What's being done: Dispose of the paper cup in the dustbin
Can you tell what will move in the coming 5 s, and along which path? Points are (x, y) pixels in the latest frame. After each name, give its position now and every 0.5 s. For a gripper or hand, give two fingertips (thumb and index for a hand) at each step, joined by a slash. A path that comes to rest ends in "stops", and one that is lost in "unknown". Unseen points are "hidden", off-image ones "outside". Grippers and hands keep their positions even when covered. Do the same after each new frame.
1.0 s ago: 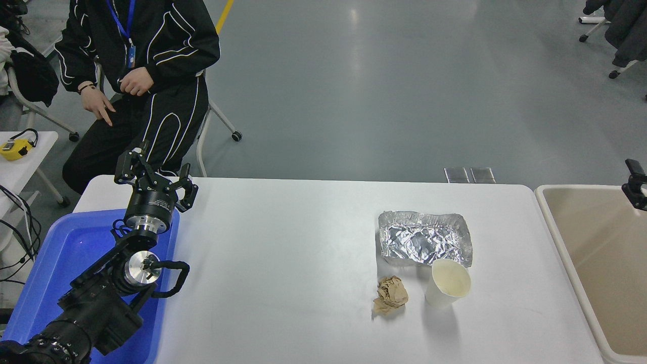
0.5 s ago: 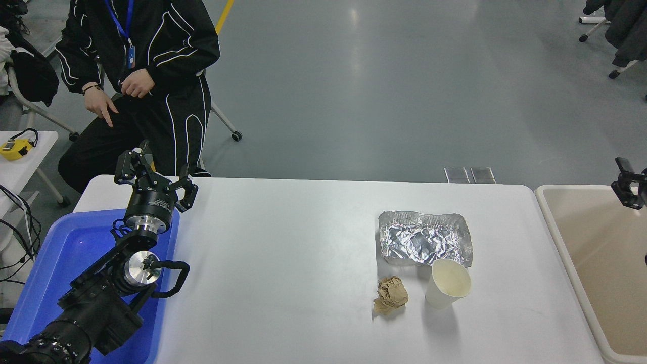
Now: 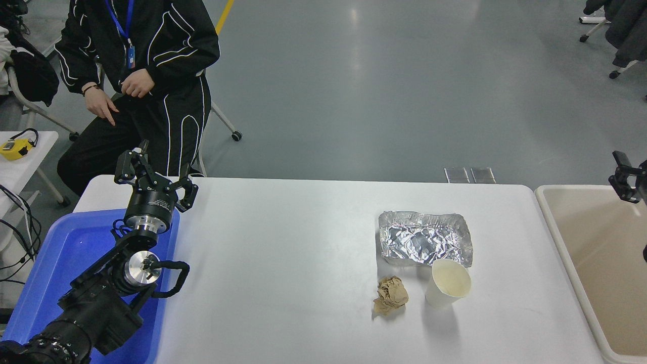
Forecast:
white paper cup: (448, 283) (448, 283) (448, 283) (448, 283) (448, 283) (448, 283) (450, 282) (455, 278) (462, 270) (460, 207) (552, 131)
right gripper: (616, 152)/(646, 131) (606, 150)/(643, 111) (538, 116)/(529, 79) (440, 177)/(439, 169) (437, 234)/(432, 227) (449, 264)/(444, 258) (457, 277)/(452, 270) (463, 280)/(458, 271) (473, 274)/(466, 265) (478, 209)/(477, 197) (565, 143)/(572, 125)

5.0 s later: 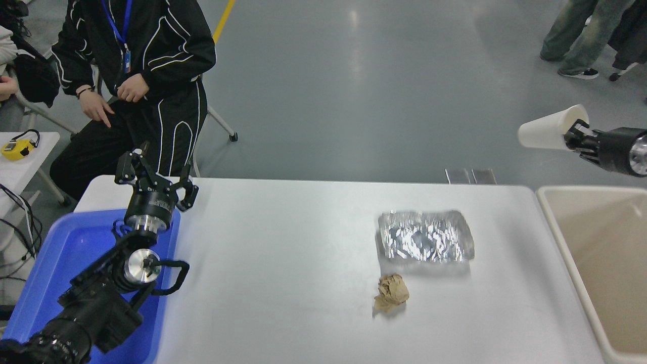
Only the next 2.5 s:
white paper cup: (554, 129) (638, 211) (642, 243) (633, 254) hidden hidden
right gripper: (567, 142)/(574, 123) outside outside (637, 234)/(646, 232) (640, 185)/(646, 184) (643, 88)/(646, 102)
human hand on the left: (113, 113)/(110, 127) (112, 112)/(108, 126) (113, 112)/(109, 126) (113, 112)/(109, 126) (112, 112)/(109, 126) (108, 104)/(106, 115)

